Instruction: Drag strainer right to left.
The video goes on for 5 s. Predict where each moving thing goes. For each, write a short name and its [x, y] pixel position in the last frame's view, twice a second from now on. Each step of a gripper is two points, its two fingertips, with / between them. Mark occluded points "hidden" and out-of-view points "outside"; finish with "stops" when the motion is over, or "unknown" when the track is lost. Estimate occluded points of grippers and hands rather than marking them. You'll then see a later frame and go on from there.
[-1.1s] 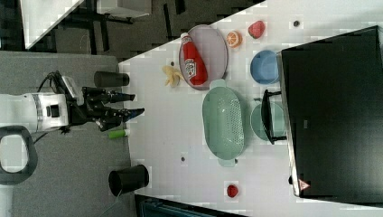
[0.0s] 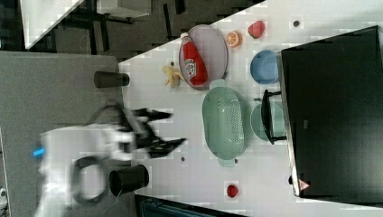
green oval strainer: [223, 123] [223, 123] [223, 123] [219, 124] [214, 125] [208, 126] [201, 131] [193, 136] [184, 137] [176, 134] [168, 134]
black robot gripper: [173, 114]/[187, 140] [202, 113]/[211, 137] [225, 113]/[230, 136] [223, 115]/[227, 137] [215, 117]/[219, 139] [207, 119]/[211, 141] [197, 123]/[200, 145] [188, 127]/[190, 149] [179, 127]/[179, 148] [168, 121]/[169, 142] [161, 123]/[162, 142]

